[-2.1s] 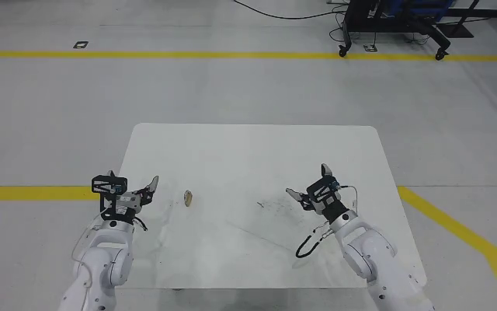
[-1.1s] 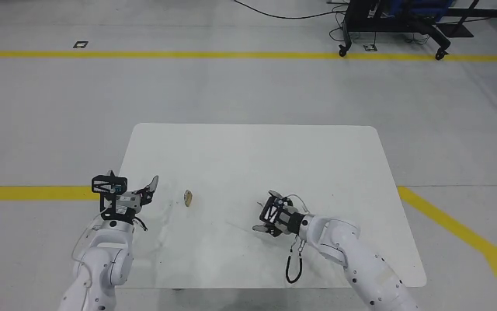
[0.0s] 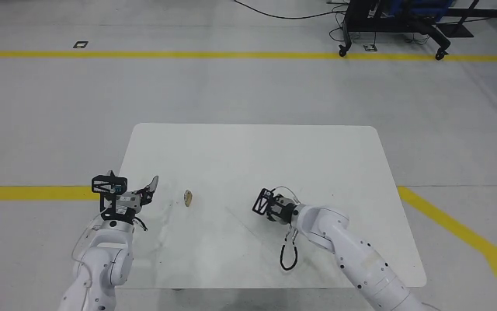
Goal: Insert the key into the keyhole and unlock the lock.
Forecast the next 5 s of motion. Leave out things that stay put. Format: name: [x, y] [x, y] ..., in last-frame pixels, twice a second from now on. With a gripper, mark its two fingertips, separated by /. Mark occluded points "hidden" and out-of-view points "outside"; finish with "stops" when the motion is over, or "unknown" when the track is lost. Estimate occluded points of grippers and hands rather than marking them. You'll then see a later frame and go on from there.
small silver key: hidden hidden hidden [256, 186] [257, 181] [262, 176] [261, 175] [260, 174] [247, 174] stops
robot's left gripper: [113, 173]/[162, 179] [112, 173]/[162, 179] [133, 160]/[182, 172] [201, 147]/[241, 174] [206, 152]/[239, 179] [184, 139]/[225, 158] [196, 142]/[226, 150] [194, 138]/[196, 133] [221, 157]/[207, 145] [234, 161]/[234, 161] [238, 163]/[239, 164]
robot's right gripper: [260, 202]/[260, 202] [260, 195]/[260, 195] [256, 195]/[256, 194] [257, 186]/[257, 186] [255, 183]/[255, 182] [261, 178]/[261, 178] [257, 177]/[257, 176] [259, 173]/[259, 173] [248, 172]/[248, 171] [248, 166]/[247, 166] [244, 169]/[244, 168]

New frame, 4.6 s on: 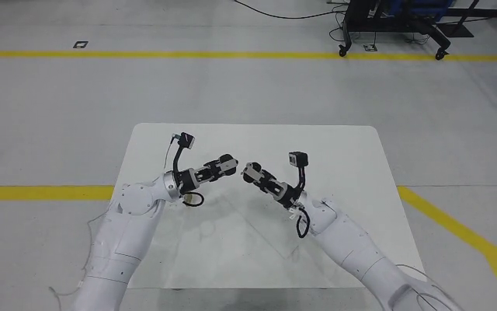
small silver key: [245, 171] [245, 171] [245, 171] hidden [240, 164] [235, 155] [239, 173] [243, 199] [244, 205] [252, 196] [259, 189]
robot's left gripper: [235, 162]/[236, 162] [239, 165]/[240, 165] [243, 169]/[244, 170] [244, 171]/[245, 171] [241, 167]/[241, 167] [231, 155]/[231, 155] [234, 177]/[234, 177] [240, 200]/[241, 200] [243, 205]/[243, 205] [241, 197]/[241, 198] [235, 191]/[243, 199]
robot's right gripper: [245, 168]/[245, 168] [244, 168]/[244, 168] [244, 167]/[244, 167] [243, 167]/[243, 167] [244, 169]/[242, 167] [254, 172]/[246, 167] [254, 182]/[249, 178] [246, 198]/[246, 196] [244, 204]/[244, 202] [245, 202]/[245, 202] [261, 188]/[261, 188]

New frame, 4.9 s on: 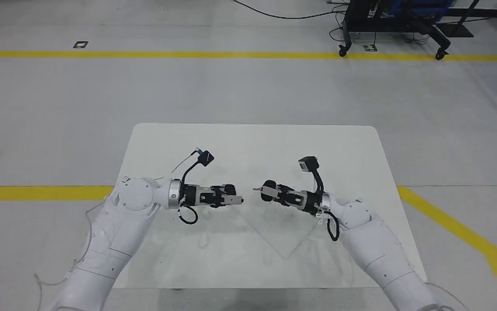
small silver key: [259, 189] [259, 189] [259, 189] [259, 189] [259, 189] [259, 189] [259, 189] [259, 189] [259, 189] [258, 186] [252, 174]
brass padlock: hidden [188, 197] [188, 197] [188, 197] [189, 197] [189, 197] [189, 197] [189, 197] [192, 194] [205, 184] [227, 172]
robot's left gripper: [235, 194]/[241, 201] [190, 165]/[224, 180] [166, 195]/[205, 206] [178, 198]/[197, 204] [186, 196]/[195, 199] [188, 197]/[188, 197] [189, 195]/[190, 196] [186, 193]/[196, 196] [188, 196]/[189, 196] [213, 186]/[214, 186] [231, 176]/[232, 176]
robot's right gripper: [260, 189]/[260, 189] [261, 188]/[261, 188] [261, 188]/[261, 188] [261, 188]/[261, 188] [261, 188]/[261, 188] [261, 188]/[261, 188] [261, 188]/[261, 188] [261, 188]/[261, 188] [261, 188]/[261, 188] [261, 188]/[261, 188] [254, 178]/[254, 178]

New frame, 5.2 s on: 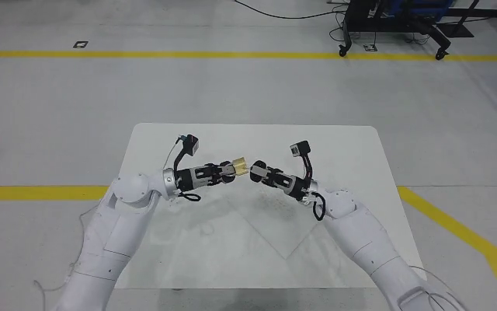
small silver key: [249, 169] [245, 146] [233, 157] [240, 159] [247, 162] [242, 168] [240, 163] [241, 159] stops
brass padlock: [236, 167] [235, 178] [225, 175] [222, 165] [225, 153] [228, 148] [230, 147] [232, 147] stops
robot's left gripper: [236, 168]/[236, 168] [234, 176]/[234, 176] [228, 166]/[228, 166] [230, 159]/[230, 159] [228, 147]/[228, 146] [229, 142]/[229, 141] [234, 140]/[234, 140] [234, 141]/[234, 140] stops
robot's right gripper: [250, 167]/[250, 167] [246, 146]/[246, 146] [233, 159]/[233, 159] [237, 155]/[237, 155] [249, 162]/[249, 162] [243, 168]/[243, 168] [244, 162]/[244, 162] [242, 158]/[242, 158] [245, 156]/[245, 156] stops

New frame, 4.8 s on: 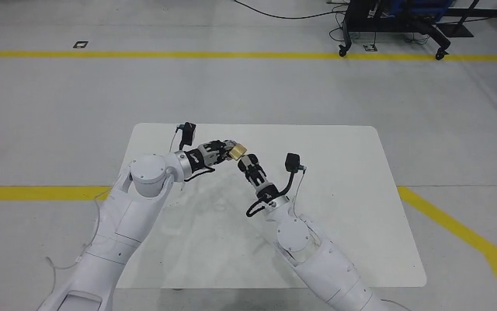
small silver key: [242, 157] [240, 154] [239, 152] [242, 155] [241, 155] [239, 153] [234, 148] [238, 153] stops
brass padlock: [236, 150] [233, 148] [230, 146] [234, 151] [233, 152] [233, 147] [230, 139] [234, 144] stops
robot's left gripper: [236, 144]/[236, 144] [233, 142]/[233, 141] [230, 140]/[230, 140] [240, 147]/[240, 147] [240, 148]/[240, 147] [238, 140]/[238, 139] [235, 131]/[235, 131] [239, 137]/[239, 137] [240, 138]/[240, 138] [240, 137]/[240, 137] [238, 133]/[238, 133]
robot's right gripper: [243, 155]/[243, 155] [243, 150]/[249, 160] [270, 138]/[265, 149] [252, 149]/[252, 149] [242, 151]/[242, 151] [249, 145]/[249, 145] [245, 155]/[236, 167] [240, 152]/[233, 162] [237, 155]/[237, 156] [242, 152]/[242, 152] [253, 146]/[252, 147]

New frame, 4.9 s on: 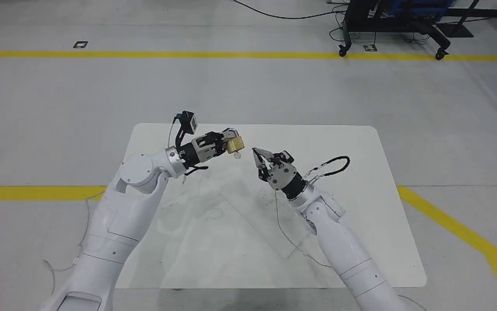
small silver key: [237, 154] [237, 153] [238, 155] [237, 155] [237, 155] [240, 152] [243, 150] [247, 154] [251, 173] [254, 191] [256, 203]
brass padlock: [234, 142] [233, 142] [234, 143] [233, 144] [233, 144] [234, 142] [234, 141] [236, 146] [242, 164] [248, 183] [252, 195]
robot's left gripper: [238, 132]/[238, 132] [237, 133]/[237, 133] [237, 135]/[237, 135] [236, 135]/[236, 135] [236, 136]/[236, 135] [235, 135]/[235, 135] [234, 134]/[234, 133] [234, 132]/[234, 132] [245, 146]/[245, 146] [257, 186]/[257, 186] [235, 178]/[260, 177]
robot's right gripper: [253, 147]/[252, 147] [272, 138]/[253, 155] [286, 132]/[253, 157] [226, 190]/[259, 158] [222, 178]/[243, 156] [228, 164]/[243, 151] [243, 152]/[244, 152] [249, 148]/[250, 148] [314, 127]/[326, 132] [321, 128]/[332, 134] [321, 128]/[332, 134]

